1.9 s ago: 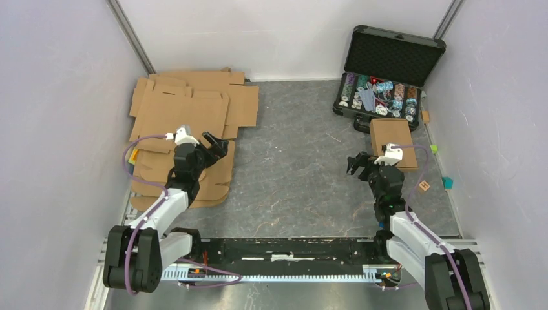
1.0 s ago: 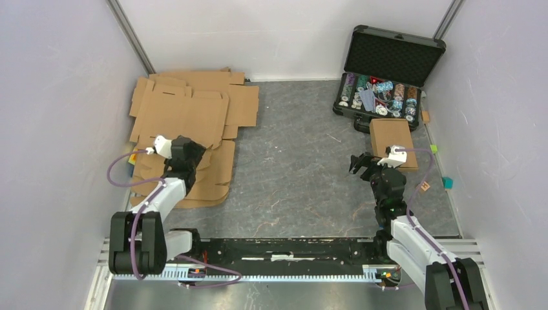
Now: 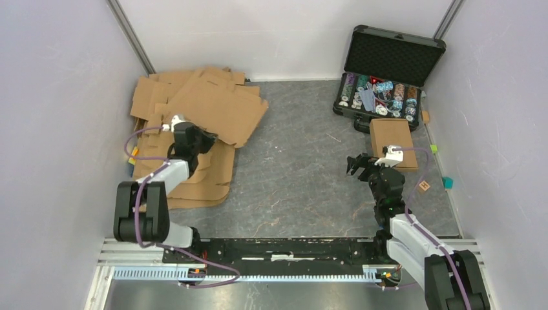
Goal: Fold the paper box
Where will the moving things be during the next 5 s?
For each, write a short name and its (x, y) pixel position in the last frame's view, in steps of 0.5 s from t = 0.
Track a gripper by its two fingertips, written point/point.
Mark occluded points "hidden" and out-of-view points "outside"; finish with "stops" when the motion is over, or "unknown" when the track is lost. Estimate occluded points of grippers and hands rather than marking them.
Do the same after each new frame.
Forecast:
die-cut cardboard box blank: (213, 107) (276, 137) (295, 147) (298, 150) (302, 152) (302, 156) (301, 162) (306, 178) (307, 184) stops
closed brown cardboard box: (393, 144) (393, 144) (395, 144) (416, 147) (426, 148) stops
robot's left gripper: (217, 135)/(217, 135) (262, 151)/(262, 151) (272, 162)/(272, 162) (272, 163)/(272, 163) (275, 164)/(275, 164) (274, 168)/(274, 168) (269, 168)/(275, 167) (252, 157)/(263, 156) (260, 168)/(265, 168) (268, 166)/(268, 166) (268, 160)/(268, 160)
robot's right gripper: (349, 157)/(370, 160) (345, 158)/(366, 161) (345, 149)/(363, 152) (368, 142)/(386, 147) (363, 144)/(383, 150) (332, 148)/(349, 149) (337, 144)/(337, 144) (343, 161)/(343, 161) (343, 166)/(343, 166) (343, 166)/(343, 166) (338, 160)/(354, 159)

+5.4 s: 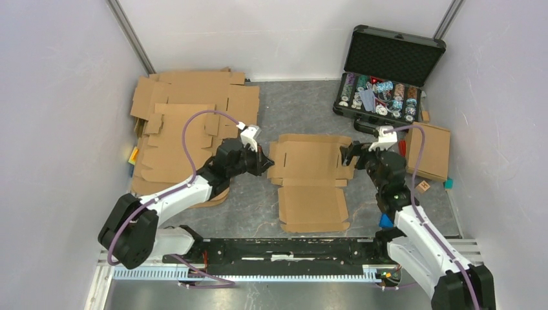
die-cut cardboard box blank: (312, 181) (315, 184) (315, 184) (315, 184) (309, 178) (307, 173) (310, 165) (314, 160) (309, 163) stops
robot's left gripper: (274, 162)/(274, 162) (276, 165)/(276, 165) (277, 164)/(277, 164) (277, 164)/(277, 164) (270, 159)/(276, 162) (250, 153)/(268, 156) (252, 157)/(268, 159) (257, 162)/(271, 163) (270, 161)/(270, 161) (255, 155)/(269, 156) (268, 166)/(270, 166)
robot's right gripper: (341, 147)/(364, 145) (322, 127)/(340, 112) (306, 148)/(315, 130) (307, 150)/(312, 138) (312, 143)/(312, 143) (335, 148)/(335, 148) (353, 146)/(353, 146) (357, 148)/(357, 148) (353, 156)/(353, 156) stops

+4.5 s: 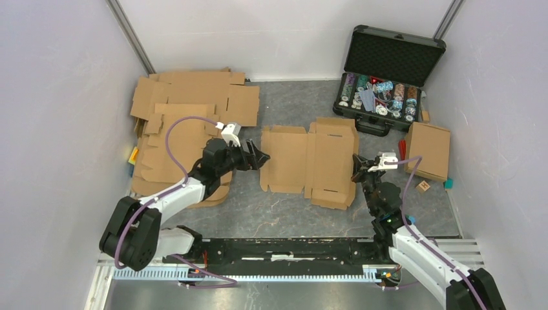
robot's left gripper: (254, 155)/(269, 156) (269, 165)/(270, 165) (271, 156)/(271, 156) (266, 156)/(266, 156) (265, 155)/(265, 155) (267, 158)/(267, 158) stops
robot's right gripper: (355, 154)/(355, 154) (352, 154)/(352, 154) (339, 159)/(354, 157) (331, 166)/(353, 163) (317, 177)/(334, 168) (297, 204)/(310, 188) (289, 196)/(300, 182) (295, 193)/(304, 182) (297, 188)/(300, 184) (299, 187)/(305, 180) (297, 183)/(305, 174)

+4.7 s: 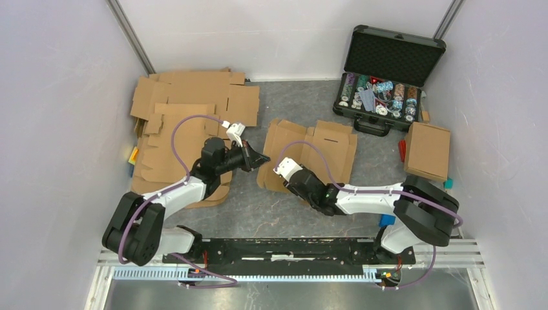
robot's right gripper: (299, 184)/(306, 176) (296, 184)/(305, 173) (305, 186)/(323, 171) (328, 192)/(350, 189) (322, 198)/(341, 203) (323, 197)/(334, 202) (328, 192)/(338, 196) (332, 190)/(347, 194) (337, 181)/(354, 181) (334, 179)/(339, 178) (339, 171)/(360, 171)

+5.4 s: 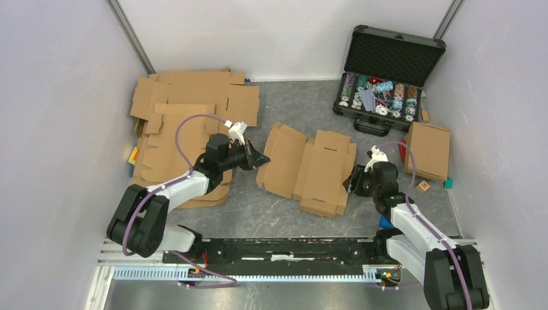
die-cut cardboard box blank: (307, 170) (303, 174) (302, 165) (303, 161) (303, 156) (302, 152) (307, 153) (310, 162) stops
robot's left gripper: (269, 159)/(269, 159) (273, 166)/(276, 166) (276, 161)/(276, 161) (276, 160)/(277, 161) (276, 159)/(278, 160) (272, 161)/(274, 162) (278, 165)/(280, 166) (280, 176)/(282, 178) (278, 175)/(280, 176) stops
robot's right gripper: (343, 183)/(354, 184) (340, 182)/(344, 182) (337, 175)/(341, 175) (339, 175)/(341, 175) (339, 163)/(339, 163) (337, 155)/(337, 155) (339, 156)/(339, 156) (340, 165)/(344, 165) (338, 170)/(348, 169) (342, 167)/(357, 167) (339, 166)/(343, 165)

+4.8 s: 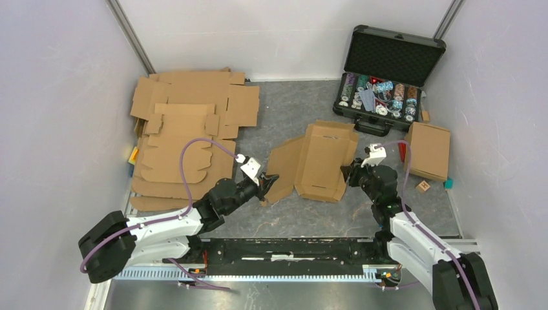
robot's left gripper: (279, 175)/(279, 175) (279, 175)/(279, 175) (274, 171)/(284, 180) (274, 159)/(277, 161) (276, 156)/(276, 156) (275, 158)/(275, 158) (276, 159)/(276, 159) (278, 161)/(278, 161) (282, 163)/(283, 164) stops
robot's right gripper: (341, 166)/(346, 166) (343, 159)/(347, 158) (346, 155)/(346, 155) (346, 151)/(346, 151) (335, 148)/(335, 148) (332, 155)/(348, 151) (328, 168)/(343, 164) (330, 173)/(336, 171) (327, 174)/(332, 172) (323, 176)/(331, 173) (317, 182)/(333, 175)

